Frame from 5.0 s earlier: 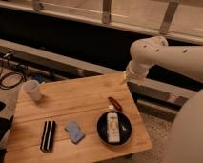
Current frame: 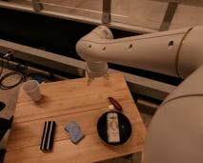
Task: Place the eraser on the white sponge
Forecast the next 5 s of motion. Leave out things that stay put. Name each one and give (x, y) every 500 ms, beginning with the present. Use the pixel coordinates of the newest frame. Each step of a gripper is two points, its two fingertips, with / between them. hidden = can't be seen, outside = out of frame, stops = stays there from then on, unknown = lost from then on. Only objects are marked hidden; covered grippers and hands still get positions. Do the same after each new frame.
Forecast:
robot's right gripper: (88, 85)/(107, 79) (80, 86)/(99, 79) (75, 88)/(94, 80) (68, 89)/(87, 81) (57, 91)/(76, 82) (52, 97)/(71, 89) (46, 109)/(65, 100) (38, 113)/(57, 103) (35, 119)/(55, 109) (34, 128)/(53, 116) (36, 130)/(55, 120)

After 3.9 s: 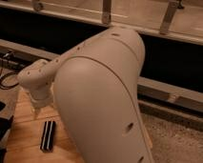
robot's right gripper: (35, 119)/(55, 109) (34, 126)/(53, 115) (36, 131)/(55, 120) (38, 128)/(57, 119) (40, 128)/(58, 120) (42, 129)/(60, 120) (44, 131)/(61, 122) (42, 134)/(60, 126) (41, 134)/(59, 126) (40, 134)/(58, 126) (43, 133)/(55, 127)

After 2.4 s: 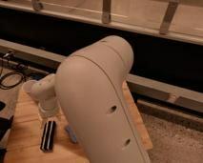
black eraser with white stripes: (48, 136) (48, 136) (48, 136) (48, 136) (48, 136) (48, 136) (48, 136) (48, 135) (47, 129) (49, 120) (58, 110)
robot's right gripper: (41, 129)/(59, 120) (43, 131)/(61, 122) (43, 133)/(61, 125) (41, 134)/(59, 127) (40, 135)/(57, 127) (42, 133)/(56, 127) (47, 129)/(49, 128) (47, 128)/(49, 127) (47, 123)/(48, 122) (48, 113)/(49, 112) (59, 104)/(61, 104)

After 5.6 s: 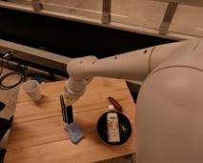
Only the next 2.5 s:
black eraser with white stripes: (67, 110) (66, 116) (68, 119) (68, 122) (70, 123) (70, 124)
robot's right gripper: (67, 105)/(68, 105) (66, 112)/(68, 111) (68, 116)/(69, 116) (69, 118)/(70, 117) (70, 119)/(71, 119) (70, 120)/(71, 120)

